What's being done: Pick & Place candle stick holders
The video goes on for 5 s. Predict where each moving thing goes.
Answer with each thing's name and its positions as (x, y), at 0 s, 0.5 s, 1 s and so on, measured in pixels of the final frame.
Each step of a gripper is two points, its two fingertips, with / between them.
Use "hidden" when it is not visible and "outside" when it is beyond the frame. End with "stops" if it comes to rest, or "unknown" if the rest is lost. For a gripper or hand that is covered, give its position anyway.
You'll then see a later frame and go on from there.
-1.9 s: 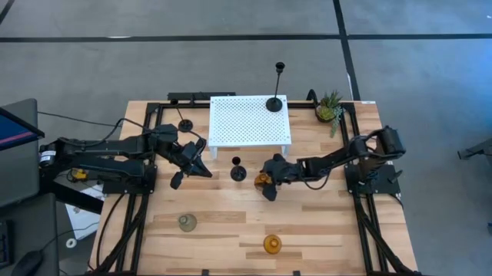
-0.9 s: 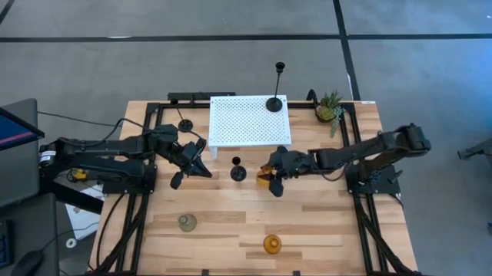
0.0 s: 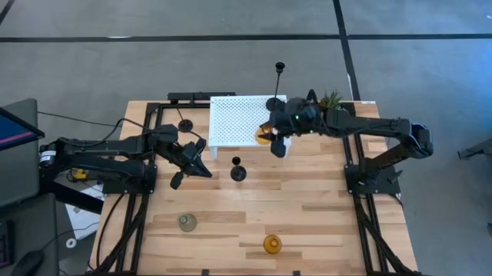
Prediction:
amber glass candle holder: (264, 134) (269, 120) (270, 123) (272, 124) (273, 124) (274, 125) (276, 127) (278, 128) (278, 128) (278, 128) (274, 126)
robot's right gripper: (259, 135)/(260, 128) (264, 120)/(265, 114) (265, 122)/(266, 116) (268, 124)/(269, 118) (268, 125)/(269, 119) (269, 130)/(271, 120) (266, 128)/(269, 115) (266, 120)/(268, 107) (287, 114)/(289, 107) (285, 130)/(285, 130) (281, 126)/(281, 126)

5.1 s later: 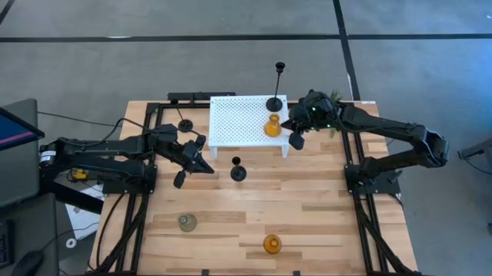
robot's left gripper: (213, 172)/(213, 172) (214, 171)/(214, 171) (216, 165)/(216, 165) (196, 157)/(196, 157) (188, 135)/(188, 135) (186, 137)/(186, 137) (175, 126)/(175, 126) (175, 126)/(175, 126) (177, 127)/(177, 127) (172, 120)/(172, 121) (170, 125)/(170, 125)
robot's right gripper: (281, 126)/(281, 126) (278, 132)/(278, 132) (276, 135)/(276, 135) (277, 140)/(277, 140) (282, 141)/(282, 141) (290, 138)/(290, 138) (296, 143)/(296, 143) stops

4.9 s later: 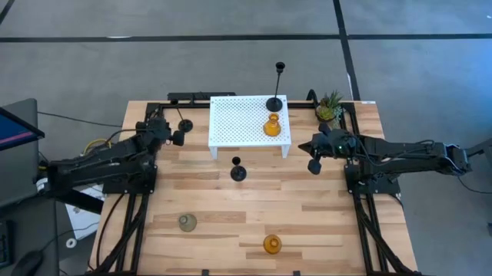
medium black candlestick holder: (181, 117) (181, 117) (181, 117) (181, 117) (181, 117) (182, 117) (182, 116) (184, 107) (191, 87) (228, 82) (248, 94)
robot's left gripper: (169, 123)/(169, 123) (175, 122)/(175, 122) (171, 116)/(171, 116) (172, 118)/(181, 122) (175, 107)/(187, 111) (181, 110)/(188, 113) (186, 112)/(187, 113) (182, 105)/(183, 105) (197, 83)/(197, 83) (233, 79)/(233, 80) (251, 89)/(252, 90)

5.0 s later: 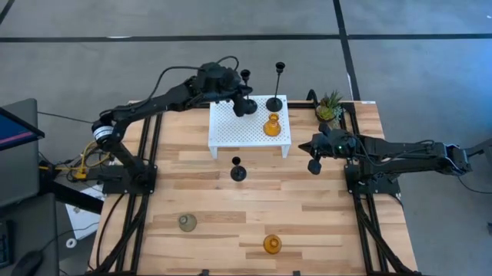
robot's left gripper: (251, 89)/(252, 90) (255, 91)/(255, 91) (255, 90)/(255, 91) (255, 92)/(256, 92) (255, 91)/(255, 91) (253, 88)/(254, 89) (253, 88)/(254, 89) (254, 88)/(254, 89) (253, 88)/(255, 92) (251, 86)/(254, 91) (242, 86)/(245, 92)

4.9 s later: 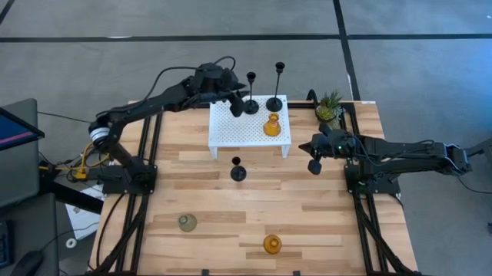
short black candlestick holder: (238, 170) (238, 170) (238, 170) (238, 170) (238, 170) (238, 170) (238, 170) (238, 170) (236, 170) (232, 171) (228, 156)
robot's left gripper: (245, 86)/(248, 92) (223, 99)/(226, 104) (219, 153)/(219, 153) (224, 171)/(224, 171) (226, 179)/(226, 179) (232, 180)/(232, 180) (234, 173)/(236, 176) (236, 162)/(241, 170) (239, 165)/(240, 168) (237, 170)/(238, 171) (227, 163)/(227, 163)

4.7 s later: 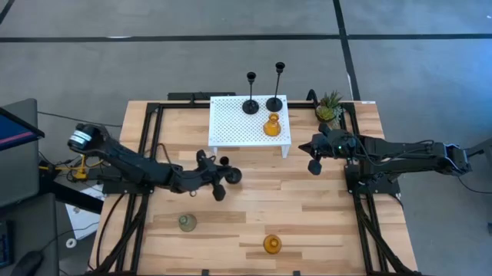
short black candlestick holder: (231, 171) (227, 146) (223, 122) (219, 97) (224, 88) (226, 91) (229, 94) stops
robot's left gripper: (232, 168)/(232, 168) (226, 158)/(227, 159) (219, 117)/(220, 117) (220, 94)/(220, 94) (225, 85)/(225, 85) (227, 86)/(227, 87) (230, 90)/(231, 90) (229, 92)/(230, 93) (228, 92)/(230, 93) stops

